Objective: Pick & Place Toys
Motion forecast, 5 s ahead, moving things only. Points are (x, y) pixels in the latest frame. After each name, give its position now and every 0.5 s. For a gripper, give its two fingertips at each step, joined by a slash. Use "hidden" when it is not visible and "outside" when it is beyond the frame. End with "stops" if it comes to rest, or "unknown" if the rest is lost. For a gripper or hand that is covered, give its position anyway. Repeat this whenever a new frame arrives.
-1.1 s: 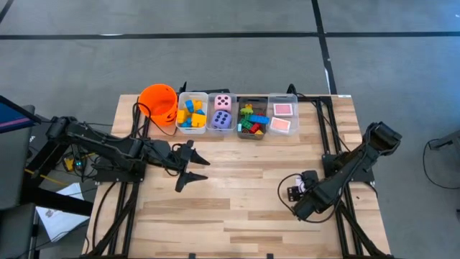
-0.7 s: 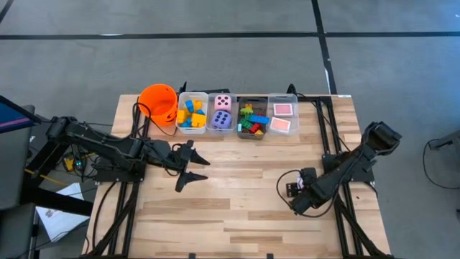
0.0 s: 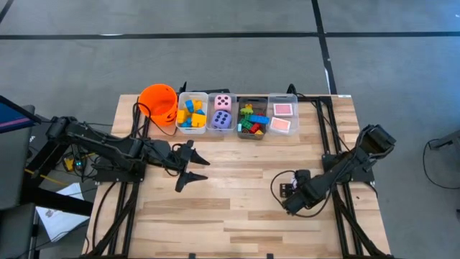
pink and white playing card box: (298, 183) (293, 155) (293, 115) (284, 113) (285, 117) stops
robot's left gripper: (210, 165)/(208, 178) (210, 165)/(208, 178) (210, 165)/(207, 179) (208, 167)/(206, 179) (207, 167)/(206, 179) (208, 166)/(208, 177) (204, 164)/(200, 176) (175, 150)/(169, 164) (180, 149)/(177, 162) (176, 153)/(172, 165) (175, 152)/(172, 164)
robot's right gripper: (290, 189)/(304, 190) (282, 160)/(297, 160) (283, 121)/(298, 122) (269, 103)/(283, 102) (278, 108)/(294, 106) (269, 128)/(286, 119) (265, 163)/(279, 147) (277, 180)/(286, 159) (267, 186)/(262, 165) (282, 181)/(276, 161) (293, 177)/(286, 157)

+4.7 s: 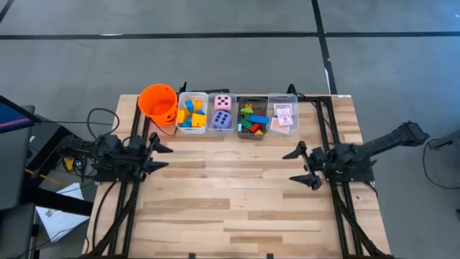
robot's right gripper: (289, 178)/(282, 159) (296, 175)/(289, 156) stops

